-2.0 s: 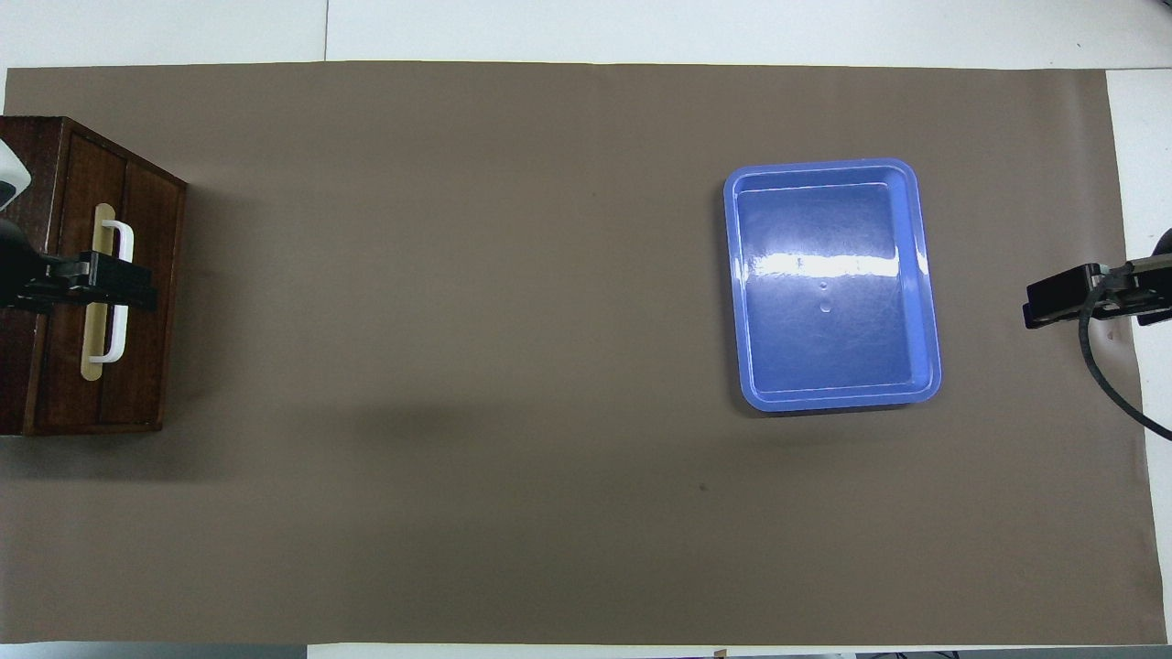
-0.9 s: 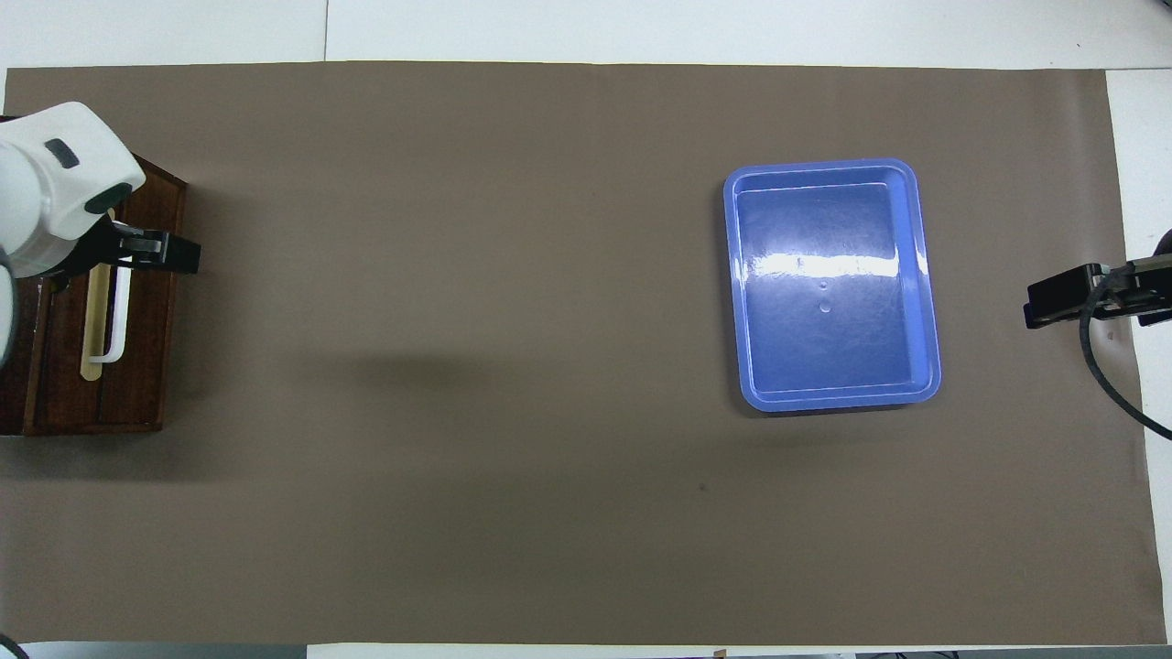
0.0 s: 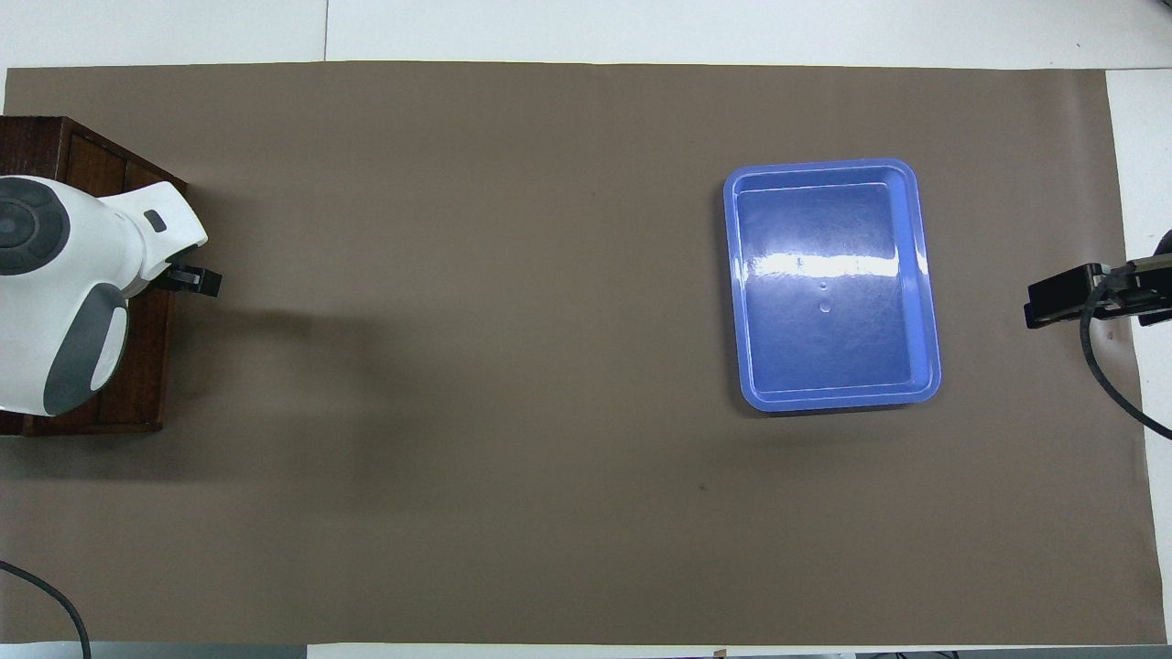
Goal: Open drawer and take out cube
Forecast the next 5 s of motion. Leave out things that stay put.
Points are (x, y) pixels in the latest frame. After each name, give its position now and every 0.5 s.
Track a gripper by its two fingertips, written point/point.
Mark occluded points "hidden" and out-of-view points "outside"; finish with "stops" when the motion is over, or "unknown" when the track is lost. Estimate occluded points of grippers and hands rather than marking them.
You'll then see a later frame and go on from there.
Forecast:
wooden drawer with white handle: (26, 282) (108, 282) (143, 282) stops
yellow cube: hidden hidden hidden (159, 298) (159, 298) (159, 298) (159, 298) (137, 289) (185, 278) (354, 296) (484, 342)
robot's left gripper: (198, 280)/(116, 262) (285, 276)/(209, 262) (328, 279)/(252, 265) (276, 226)/(186, 225) (161, 227)/(75, 248) (190, 266)/(113, 290) (183, 272)/(112, 297) (166, 272)/(122, 289) (177, 250)/(134, 283) (353, 253)/(341, 301) (466, 317)/(469, 366)
robot's right gripper: (1141, 312)/(1035, 315) (1140, 312)/(1034, 315) (1139, 312)/(1033, 315) (1141, 312)/(1035, 315) (1131, 313)/(1027, 323) (1096, 324)/(1002, 343) (979, 346)/(919, 398) (846, 324)/(825, 409) (725, 340)/(731, 429) (634, 335)/(649, 417) (566, 339)/(585, 418)

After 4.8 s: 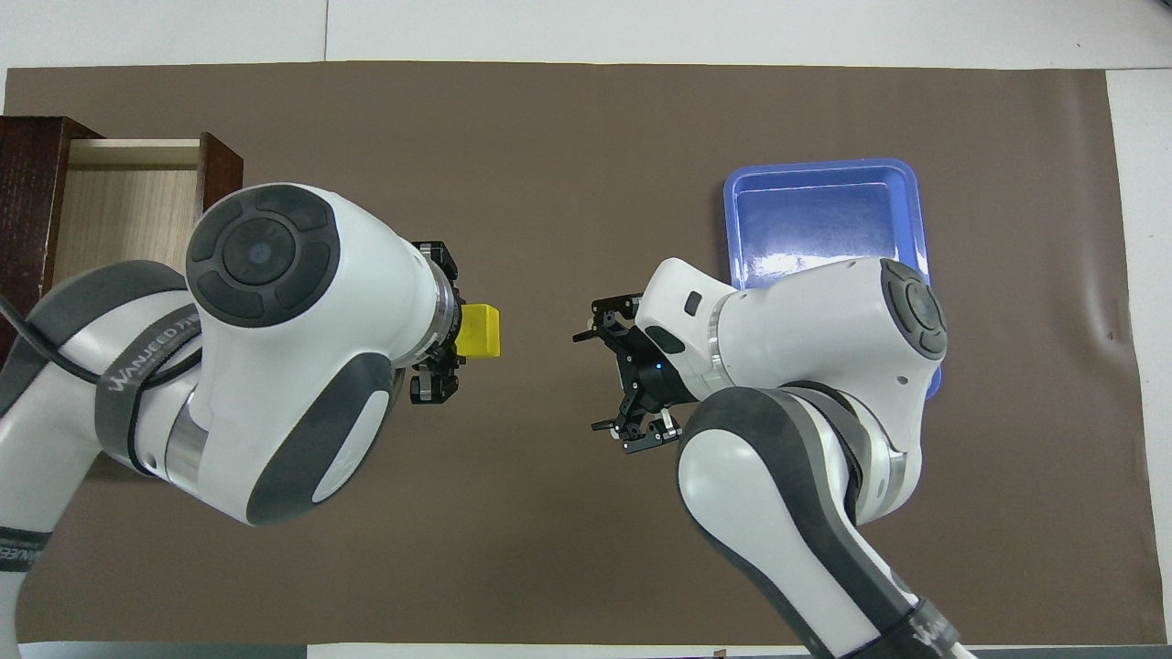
wooden drawer with white handle: (145, 282) (145, 282) (145, 282) (145, 282) (145, 282) (145, 282) (145, 282) (145, 282) (145, 282) (115, 283) (52, 282)
yellow cube: (474, 331) (502, 361) (508, 361) (511, 361) (513, 361) (514, 362) (514, 364) (509, 364) (543, 344) (663, 301) (789, 285)
robot's left gripper: (451, 301)/(450, 350) (480, 341)/(487, 387) (485, 343)/(494, 389) (484, 343)/(493, 389) (484, 342)/(493, 388) (486, 345)/(494, 391) (486, 345)/(495, 391) (404, 287)/(417, 368) (271, 254)/(267, 331) (205, 240)/(196, 315) (115, 236)/(113, 312)
robot's right gripper: (583, 340)/(601, 420) (553, 324)/(572, 405) (522, 334)/(536, 414) (499, 336)/(513, 416) (504, 331)/(517, 411) (504, 341)/(512, 391) (505, 342)/(512, 389) (507, 340)/(513, 387) (585, 299)/(589, 346) (700, 261)/(704, 306) (787, 264)/(790, 307)

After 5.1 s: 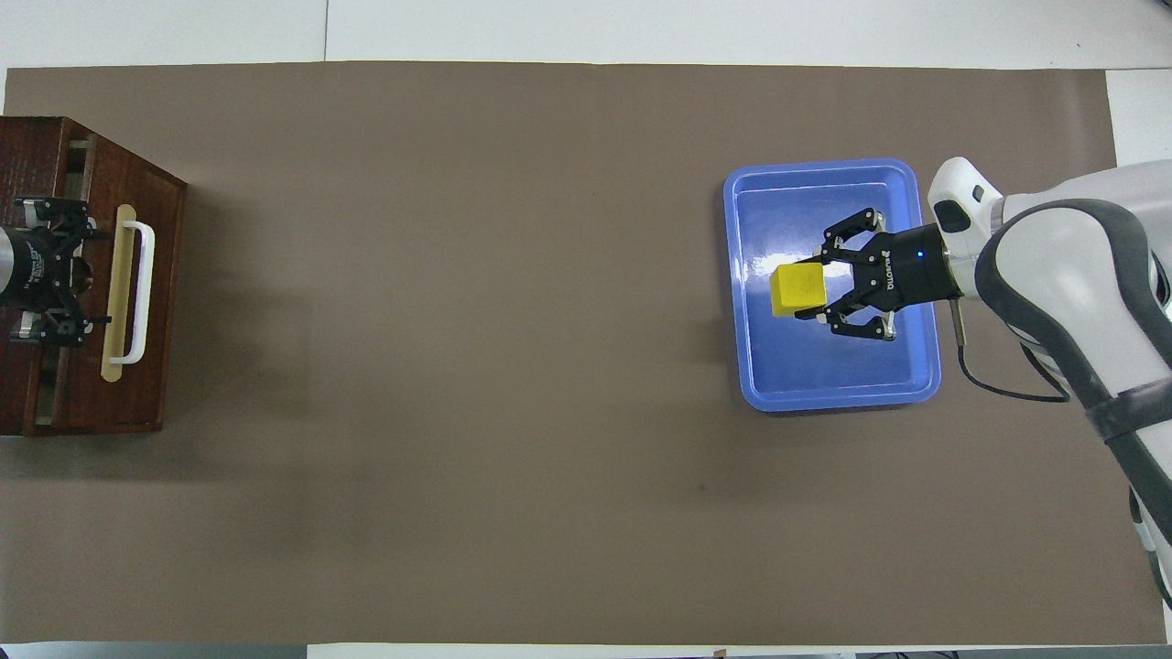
yellow cube: (798, 287) (818, 312) (810, 318) stops
robot's left gripper: (105, 237)/(104, 313) (78, 240)/(77, 317) (59, 232)/(28, 314) (125, 288)/(36, 334) (146, 321)/(49, 341) (142, 330)/(44, 338) stops
robot's right gripper: (796, 269)/(798, 312) (820, 303)/(824, 343) (805, 299)/(808, 337) (797, 301)/(800, 340) (795, 279)/(803, 344) (802, 226)/(809, 303) (870, 187)/(861, 272) (1034, 229)/(962, 285) (1108, 273)/(1004, 290) (1113, 318)/(1015, 324) (1162, 309)/(1056, 313)

